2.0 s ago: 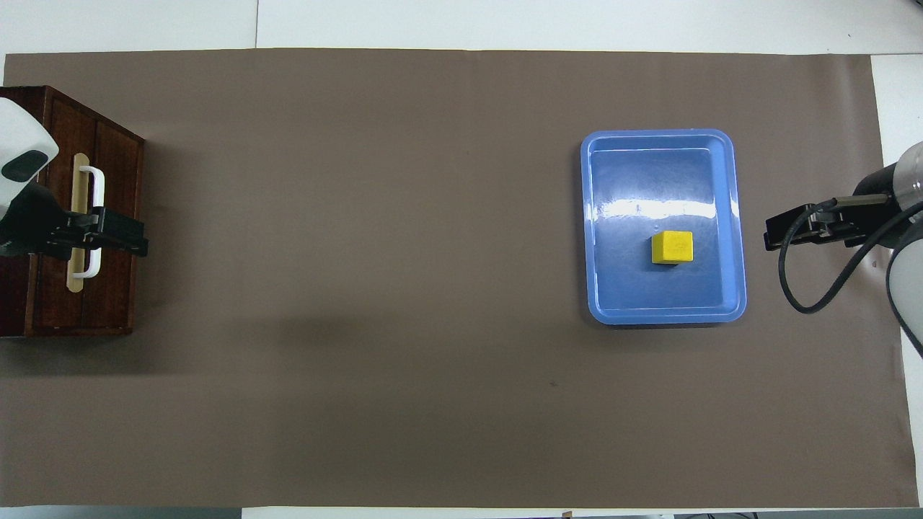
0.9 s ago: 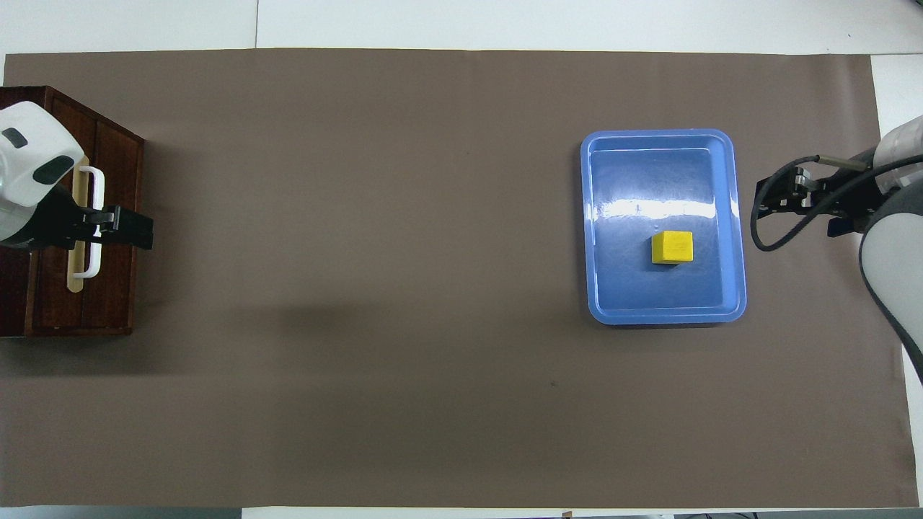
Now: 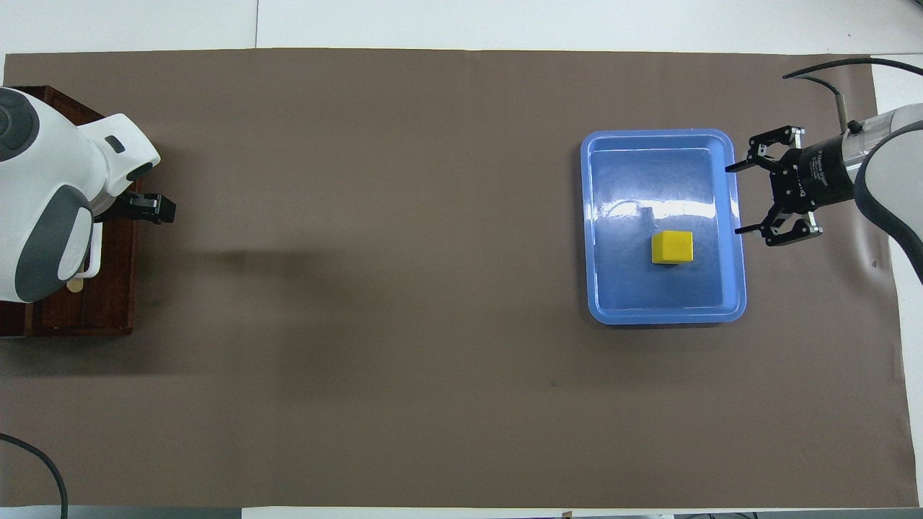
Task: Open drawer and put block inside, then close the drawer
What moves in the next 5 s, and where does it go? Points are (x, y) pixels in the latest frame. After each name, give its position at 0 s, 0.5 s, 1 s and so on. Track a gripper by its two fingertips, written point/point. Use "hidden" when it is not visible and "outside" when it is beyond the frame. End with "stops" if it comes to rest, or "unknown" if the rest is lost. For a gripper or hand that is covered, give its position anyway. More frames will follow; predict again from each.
yellow block: (672, 247) (672, 247) (672, 247) (672, 247) (672, 247) (672, 247) (672, 246) (671, 244) (671, 243) (669, 217) (593, 204)
wooden drawer with white handle: (23, 215) (23, 215) (23, 215) (23, 215) (35, 215) (70, 215) (99, 215) (111, 213) stops
robot's left gripper: (156, 215)/(87, 207) (145, 217)/(77, 208) (151, 219)/(85, 210) (157, 218)/(92, 209) (172, 209)/(107, 203) (210, 208)/(147, 201) (243, 210)/(182, 205) (257, 206)/(197, 204) (263, 204)/(203, 204) (258, 187)/(193, 193) (244, 167)/(184, 198)
robot's right gripper: (738, 227)/(728, 171) (717, 249)/(712, 197) (692, 265)/(687, 216) (685, 270)/(681, 221) (678, 270)/(676, 223) (675, 270)/(673, 223) (672, 271)/(669, 225) (667, 261)/(665, 229) (665, 259)/(664, 230) (669, 230)/(665, 200) (599, 208)/(593, 175)

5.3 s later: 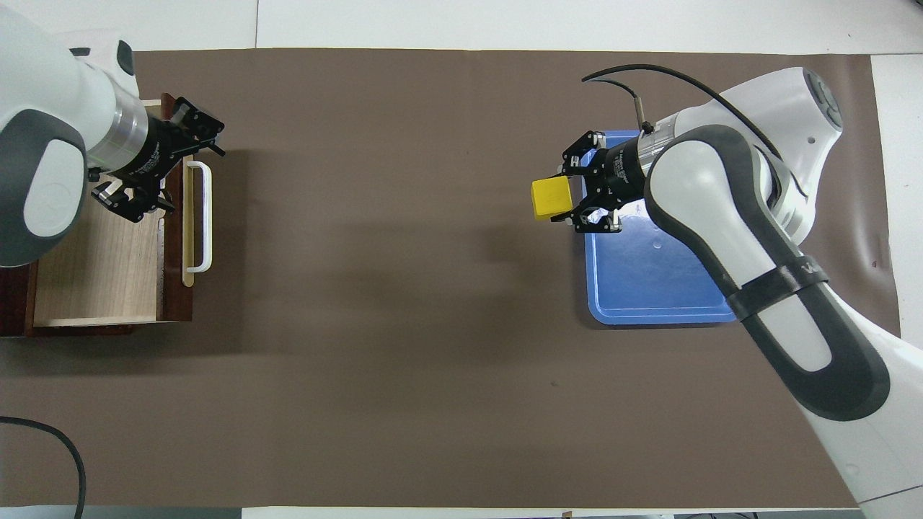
yellow block: (551, 198) (479, 199) (412, 198) (383, 201) (381, 201) (382, 203) (381, 208) (380, 209) (371, 208) (283, 200) (136, 192)
robot's left gripper: (211, 149)/(167, 202) (189, 140)/(188, 207) (308, 157)/(315, 223) (362, 154)/(370, 219) (360, 162)/(367, 225) (368, 177)/(374, 239) (370, 189)/(373, 229) (370, 190)/(373, 227) (366, 189)/(369, 225) (284, 170)/(287, 210) (120, 168)/(118, 209)
robot's right gripper: (551, 217)/(545, 184) (490, 221)/(486, 186) (413, 218)/(411, 182) (382, 223)/(382, 187) (382, 223)/(382, 187) (382, 225)/(383, 190) (381, 231)/(381, 196) (381, 231)/(381, 196) (392, 233)/(394, 175) (470, 202)/(473, 139) (592, 223)/(567, 155)

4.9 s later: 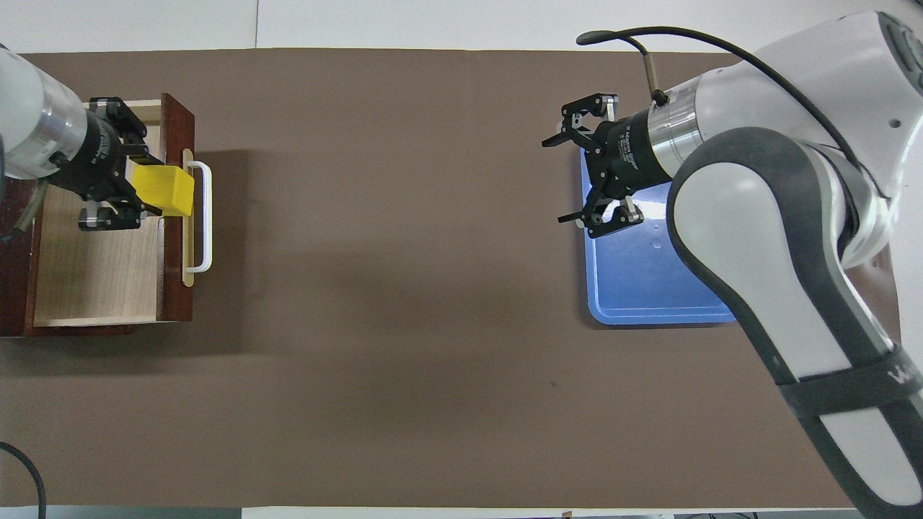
yellow block: (163, 190) (69, 198) (107, 217) (118, 236) (120, 238) (120, 238) (120, 238) (125, 238) (123, 238) (89, 238) hidden
wooden drawer with white handle: (117, 212) (117, 212) (117, 212) (117, 212) (117, 212) (117, 212) (117, 212) (117, 212) (112, 211) (86, 211) (36, 213)
robot's left gripper: (153, 167)/(151, 209) (56, 177)/(55, 217) (98, 198)/(97, 234) (110, 221)/(112, 256) (108, 219)/(111, 254) (91, 186)/(98, 248) (164, 170)/(168, 234) (194, 182)/(196, 241) (171, 179)/(175, 238) (138, 178)/(141, 237) (71, 184)/(73, 243)
robot's right gripper: (561, 215)/(547, 146) (677, 232)/(623, 182) (799, 228)/(726, 215) (832, 222)/(758, 220) stops

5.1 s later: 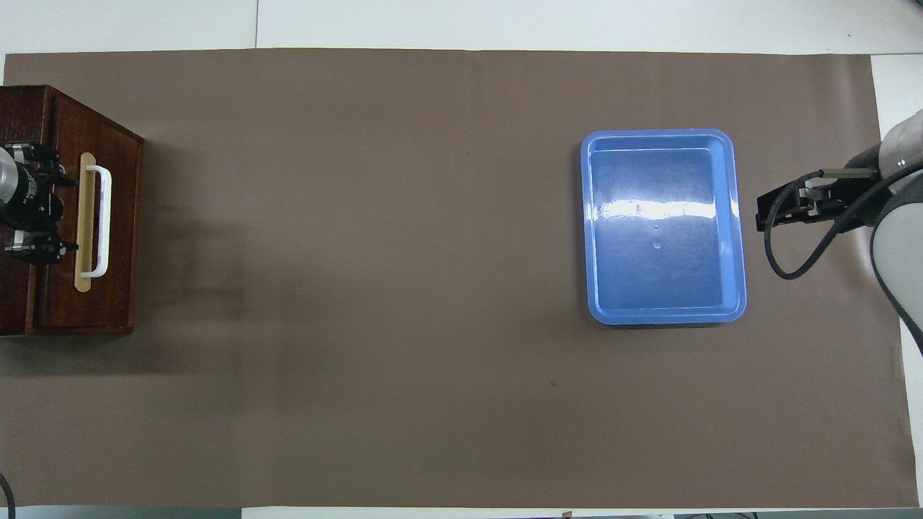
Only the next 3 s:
robot's left gripper: (64, 185)/(66, 244) (57, 187)/(55, 247) (60, 195)/(27, 257) (126, 226)/(58, 262) (134, 245)/(60, 264) (126, 259)/(51, 272) (121, 255)/(45, 265)

